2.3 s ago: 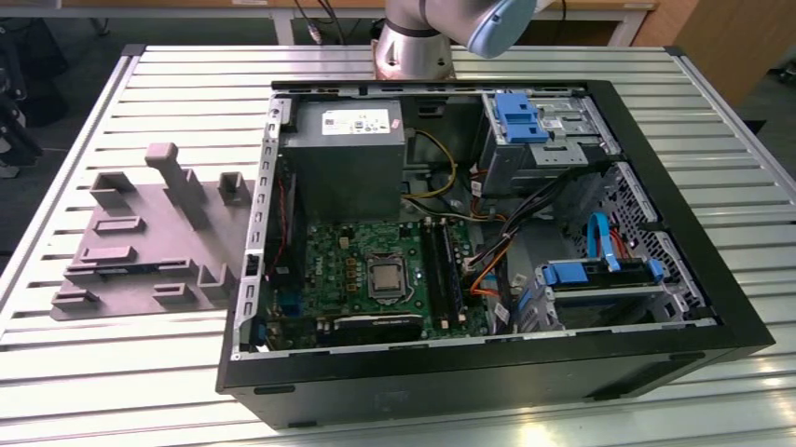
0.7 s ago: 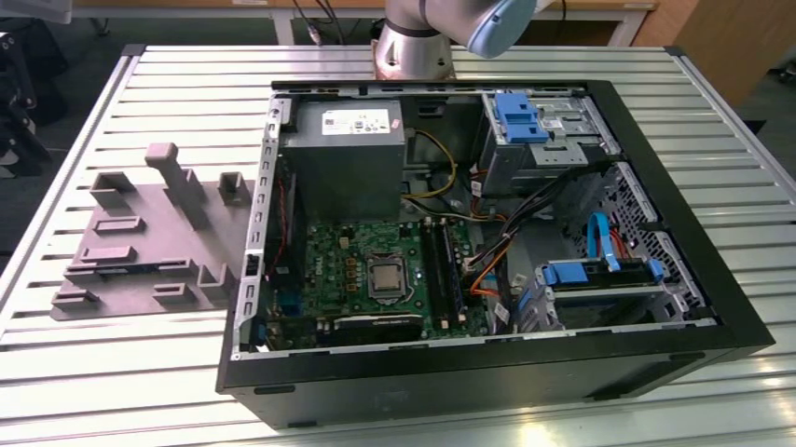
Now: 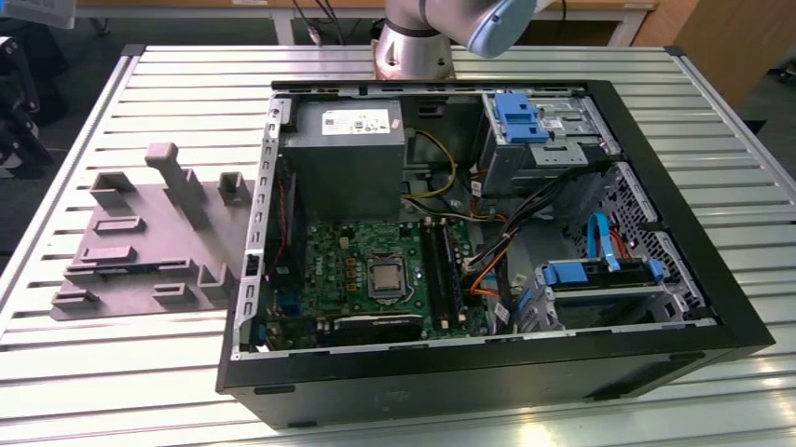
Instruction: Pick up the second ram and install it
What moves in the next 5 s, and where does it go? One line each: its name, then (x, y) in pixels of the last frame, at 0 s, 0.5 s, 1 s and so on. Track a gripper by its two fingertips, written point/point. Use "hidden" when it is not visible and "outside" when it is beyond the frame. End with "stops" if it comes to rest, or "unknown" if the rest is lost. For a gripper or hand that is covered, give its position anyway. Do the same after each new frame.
gripper: (41, 179)/(34, 191) (42, 180)/(36, 193) (43, 181)/(37, 194) (45, 183)/(39, 196) (48, 183)/(40, 200) (50, 179)/(39, 204) stops

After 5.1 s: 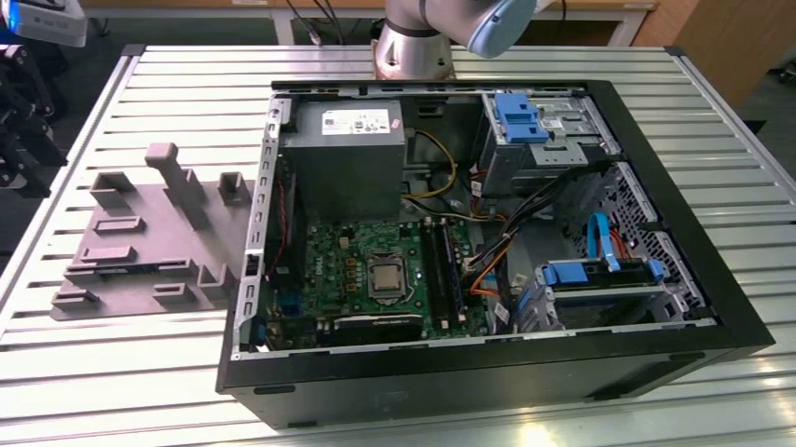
gripper: (55, 179)/(40, 210) (60, 185)/(46, 216) (66, 191)/(53, 221) (67, 192)/(54, 222) (68, 192)/(54, 222) (72, 198)/(59, 228) (77, 204)/(65, 233) (79, 205)/(66, 235) stops

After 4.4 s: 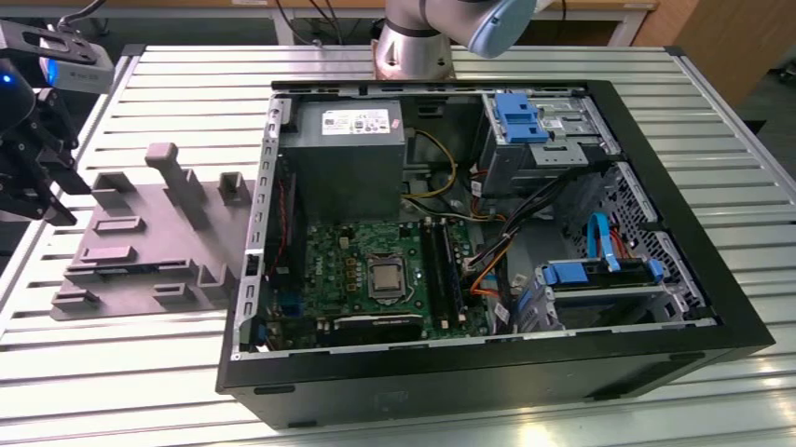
gripper: (79, 206)/(67, 235) (81, 209)/(69, 239) (85, 217)/(73, 246) (89, 221)/(77, 251) (90, 221)/(78, 251) (90, 221)/(78, 251) (91, 221)/(80, 251) (89, 235)/(88, 238) (90, 231)/(87, 242) stops

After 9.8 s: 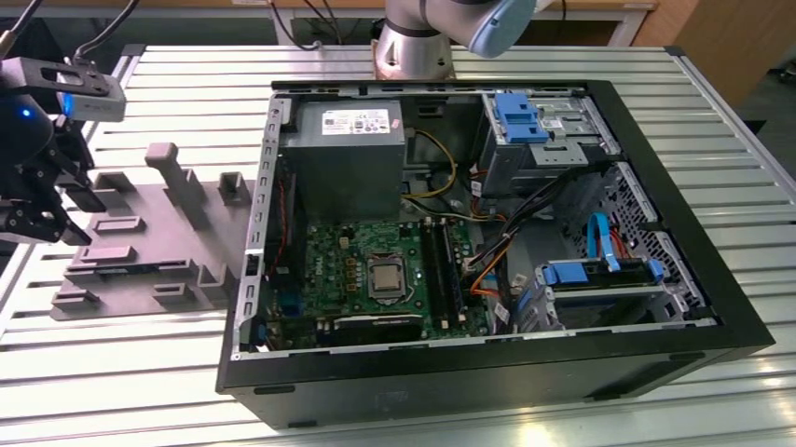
gripper: (95, 223)/(83, 254) (98, 226)/(86, 257) (99, 227)/(87, 258) (99, 227)/(87, 258) (99, 227)/(87, 258) (104, 235)/(92, 265) (105, 236)/(94, 267) stops

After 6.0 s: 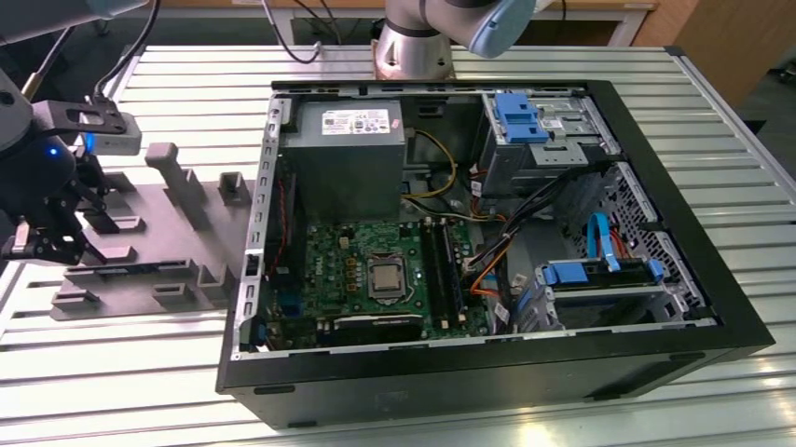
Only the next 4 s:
gripper: (110, 242)/(99, 273) (111, 243)/(100, 273) (113, 245)/(102, 275) (113, 245)/(102, 275) (114, 246)/(103, 276) (116, 248)/(106, 278) (118, 250)/(108, 280) stops

